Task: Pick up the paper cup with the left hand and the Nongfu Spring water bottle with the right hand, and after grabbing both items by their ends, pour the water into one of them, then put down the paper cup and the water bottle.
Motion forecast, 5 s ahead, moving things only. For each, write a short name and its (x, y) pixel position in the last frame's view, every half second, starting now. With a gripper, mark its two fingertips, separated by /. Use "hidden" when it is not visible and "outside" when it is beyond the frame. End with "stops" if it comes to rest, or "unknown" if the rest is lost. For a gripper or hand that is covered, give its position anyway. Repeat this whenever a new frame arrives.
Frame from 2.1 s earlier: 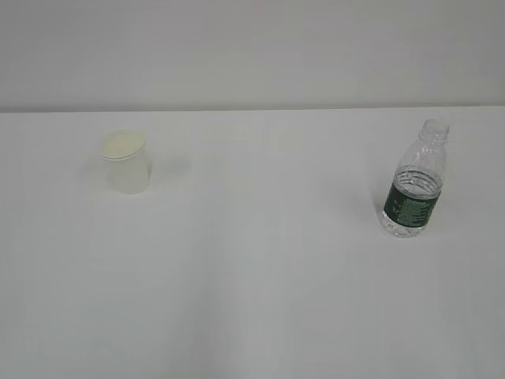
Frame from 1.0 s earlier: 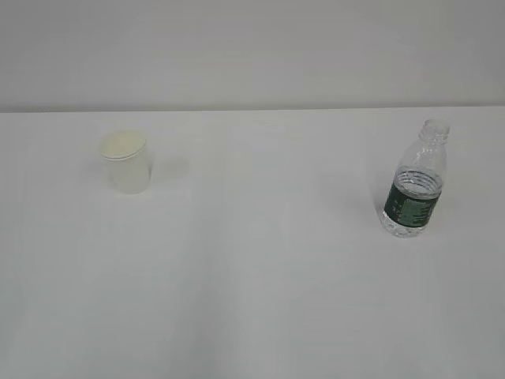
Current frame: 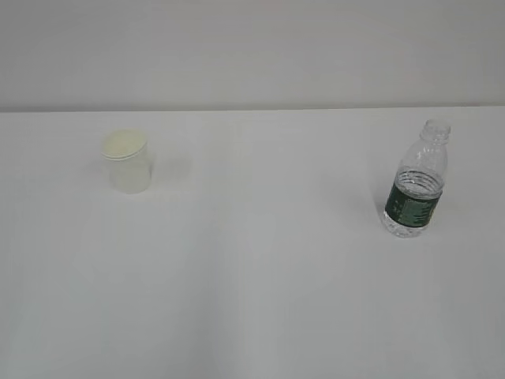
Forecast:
robot's left gripper: outside outside outside outside outside outside outside outside/(20, 180) (14, 199)/(53, 204) (29, 218)/(63, 223) (69, 240)/(98, 248)
robot's right gripper: outside outside outside outside outside outside outside (489, 154)/outside (479, 162)/outside (475, 176)/outside (432, 202)/(480, 189)

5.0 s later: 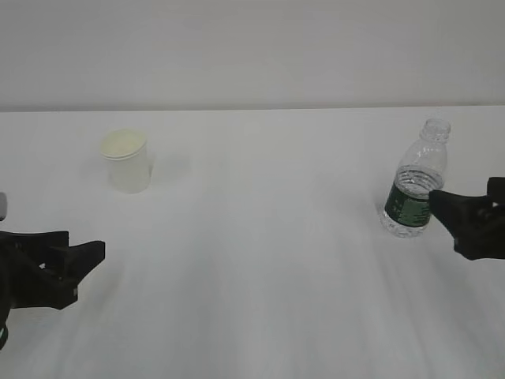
robot's left gripper: (69, 240)/(98, 248) (49, 220)/(77, 224) (60, 213)/(87, 221) (73, 238)/(99, 246) (62, 213)/(103, 223) (58, 213)/(99, 222) (64, 213)/(103, 221) (77, 206)/(114, 214) (86, 197)/(122, 204) stops
robot's right gripper: (432, 202)/(480, 189) (413, 223)/(459, 214) (424, 230)/(470, 224) (427, 222)/(474, 215) (432, 220)/(481, 211) (424, 248)/(470, 240) (414, 237)/(459, 230) (403, 229)/(446, 222) (398, 213)/(440, 207) (393, 226)/(434, 220) (390, 208)/(431, 203)

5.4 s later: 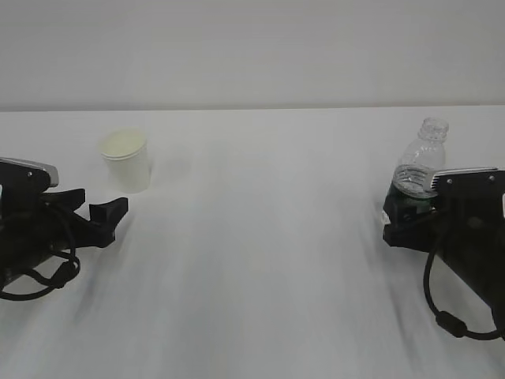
clear water bottle with green label: (413, 181) (412, 180) (410, 179) (411, 177) (405, 170) (409, 133) (417, 97) (420, 86) stops
robot's left gripper: (87, 197)/(122, 204) (88, 197)/(123, 204) (88, 197)/(123, 204) (88, 197)/(123, 204) (88, 197)/(123, 204) (87, 197)/(122, 204) (86, 197)/(121, 203) (86, 184)/(121, 188) (97, 179)/(131, 183) (107, 176)/(140, 179) (113, 168)/(145, 170)
robot's right gripper: (389, 203)/(430, 199) (382, 196)/(422, 192) (375, 196)/(413, 192) (379, 188)/(414, 185) (374, 185)/(403, 182) (371, 148)/(401, 142) (378, 117)/(410, 109) (381, 110)/(413, 101) stops

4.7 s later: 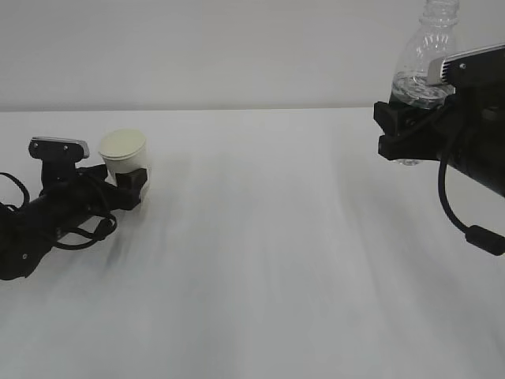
white paper cup: (126, 161) (125, 160) (125, 158) (131, 159) (141, 161) (150, 148) (174, 155) (224, 183) (264, 204) (276, 214) (279, 219)
clear water bottle with green label: (421, 84) (421, 84) (421, 84) (421, 84) (420, 84) (418, 88) (411, 98) (400, 109) (386, 117) (374, 121) (368, 126)
robot's left gripper: (109, 171)/(141, 174) (116, 167)/(147, 170) (120, 157)/(151, 159) (131, 158)/(156, 161) (145, 160)/(168, 166) (155, 142)/(177, 150) (181, 151)/(198, 164) (242, 180)/(256, 201) (285, 205)/(299, 231) (292, 210)/(306, 238) (295, 217)/(308, 246)
robot's right gripper: (380, 112)/(412, 102) (380, 112)/(412, 102) (380, 112)/(412, 102) (380, 112)/(412, 102) (380, 112)/(412, 102) (379, 119)/(411, 110) (373, 126)/(405, 114) (364, 137)/(394, 124) (351, 146)/(378, 131) (338, 154)/(363, 134) (336, 157)/(358, 132)

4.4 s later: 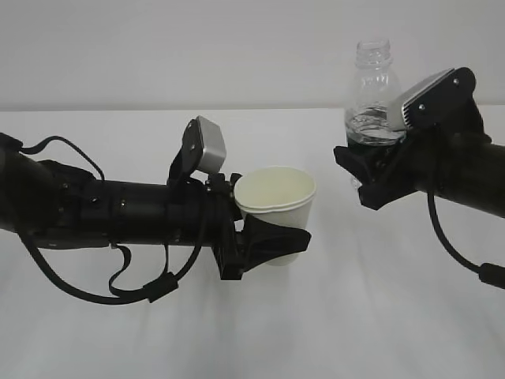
white paper cup: (275, 213) (279, 219) (282, 224) (294, 233) (291, 222) (292, 221) (292, 221) (292, 220) (282, 213) (266, 200) (270, 212)
clear water bottle with green label: (375, 121) (369, 125) (364, 130) (363, 133) (366, 133) (369, 125) (371, 105) (371, 95) (370, 94) (368, 95) (366, 97)
robot's left gripper: (291, 209)/(305, 237) (295, 216)/(308, 245) (297, 218)/(309, 248) (310, 228)/(321, 262) (305, 217)/(319, 249) (307, 217)/(321, 248) (307, 217)/(321, 248) (310, 215)/(323, 247) (306, 217)/(319, 250) (283, 195)/(296, 223) (293, 207)/(302, 240)
robot's right gripper: (340, 154)/(366, 134) (336, 157)/(358, 132) (337, 160)/(357, 129) (337, 157)/(354, 123) (337, 150)/(350, 112) (347, 140)/(359, 103) (350, 124)/(363, 86) (350, 102)/(364, 64) (351, 103)/(363, 64) (347, 100)/(358, 62) (345, 102)/(355, 63)

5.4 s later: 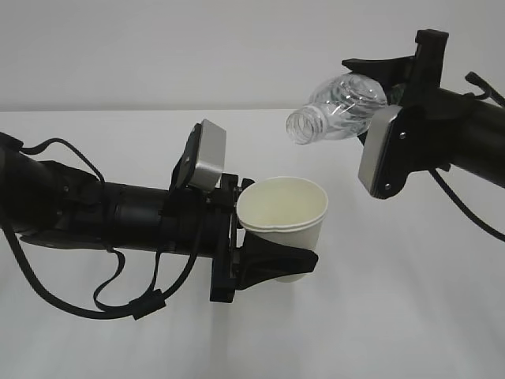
robot's right gripper: (341, 106)/(349, 67) (340, 104)/(347, 65) (340, 101)/(346, 63) (339, 99)/(346, 60) (339, 98)/(346, 60) (339, 98)/(346, 59) (339, 98)/(346, 59) (339, 96)/(346, 58) stops

